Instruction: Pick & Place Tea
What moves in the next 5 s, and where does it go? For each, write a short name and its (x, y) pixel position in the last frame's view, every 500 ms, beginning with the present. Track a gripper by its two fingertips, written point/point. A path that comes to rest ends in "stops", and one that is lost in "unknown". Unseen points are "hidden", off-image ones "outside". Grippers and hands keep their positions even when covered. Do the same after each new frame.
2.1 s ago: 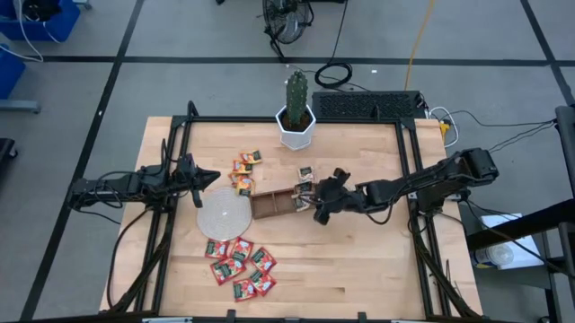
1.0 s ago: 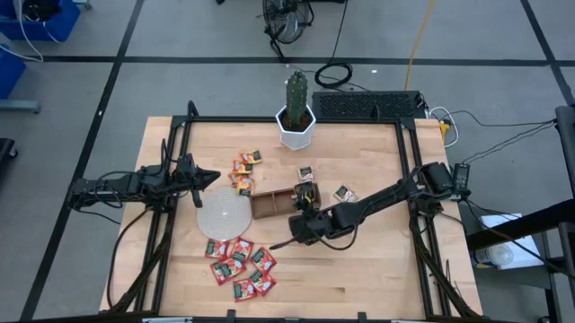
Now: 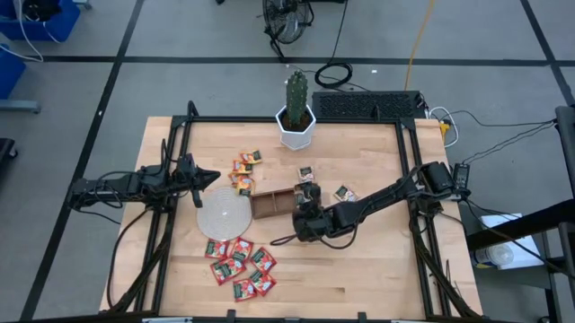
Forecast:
robot's right gripper: (299, 205)/(299, 205) (296, 208)/(296, 208) (303, 200)/(303, 200) (309, 194)/(309, 194) (304, 194)/(304, 194) (305, 191)/(305, 190) (306, 190)/(308, 186) (307, 183)/(313, 170) (300, 200)/(300, 199) stops

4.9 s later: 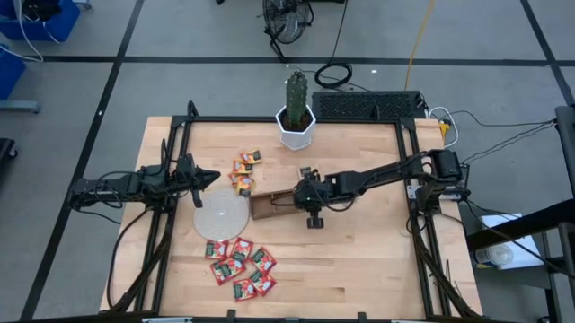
brown wooden compartment box: (283, 203) (287, 200) (291, 199) (291, 199) (296, 198) stops
robot's right gripper: (304, 202)/(304, 202) (305, 199)/(305, 199) (308, 196)/(308, 196) (310, 194)/(310, 194) (307, 194)/(307, 194) (307, 195)/(307, 195) (306, 190)/(306, 190) (318, 203)/(318, 203) (316, 200)/(316, 200) (317, 191)/(317, 191) (317, 195)/(317, 195)

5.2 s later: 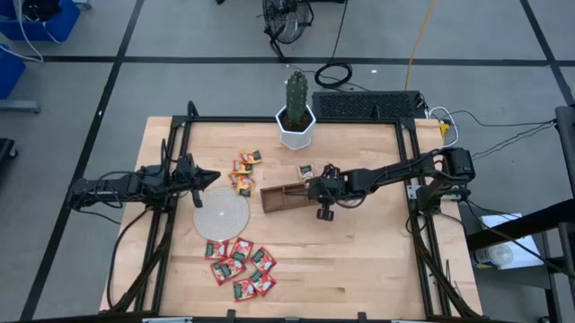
brown wooden compartment box: (295, 196) (297, 197) (299, 196) (300, 190) (302, 186) stops
robot's right gripper: (317, 194)/(317, 194) (318, 199)/(318, 199) (320, 193)/(320, 193) (319, 188)/(319, 188) (316, 186)/(316, 186) (333, 199)/(334, 196) (344, 198)/(356, 187) (349, 200)/(361, 192) (356, 199)/(357, 198) (336, 192)/(336, 191) (323, 187)/(324, 186)

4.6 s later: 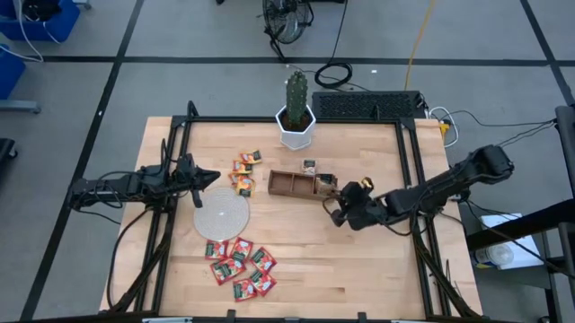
robot's right gripper: (333, 191)/(334, 190) (320, 189)/(321, 188) (321, 186)/(322, 185) (318, 189)/(323, 182) (313, 194)/(316, 186) (312, 219)/(311, 209) (308, 213)/(308, 206) (308, 213)/(308, 213) (309, 203)/(309, 203) (333, 186)/(333, 186) (327, 186)/(327, 186)

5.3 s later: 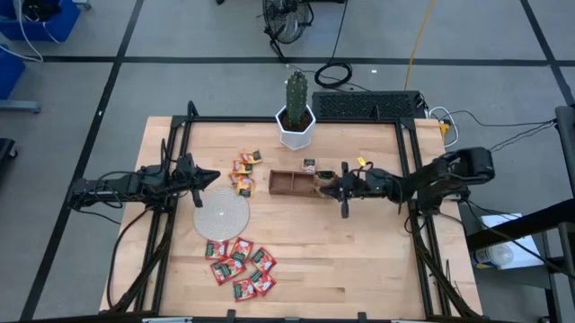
robot's right gripper: (316, 187)/(316, 187) (318, 179)/(318, 179) (320, 180)/(320, 180) (306, 187)/(306, 187) (308, 183)/(308, 183) (320, 181)/(320, 181) (323, 184)/(323, 184) (323, 186)/(323, 186) (329, 184)/(329, 184) (317, 191)/(317, 191) (315, 163)/(315, 163)

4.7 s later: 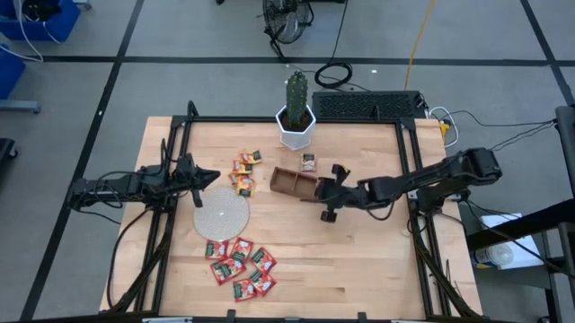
grey tea bag: (308, 162) (308, 162) (308, 162) (308, 163) (314, 161) (331, 155) (349, 149) (347, 150) (347, 150) (352, 156) (361, 168)
robot's right gripper: (315, 188)/(315, 188) (323, 145)/(323, 145) (311, 160)/(312, 152) (308, 165)/(308, 153) (320, 166)/(321, 159) (339, 153)/(339, 152) (343, 138)/(344, 135) (353, 149)/(355, 136) (348, 153)/(350, 141) (357, 162)/(359, 156) (355, 163)/(355, 162)

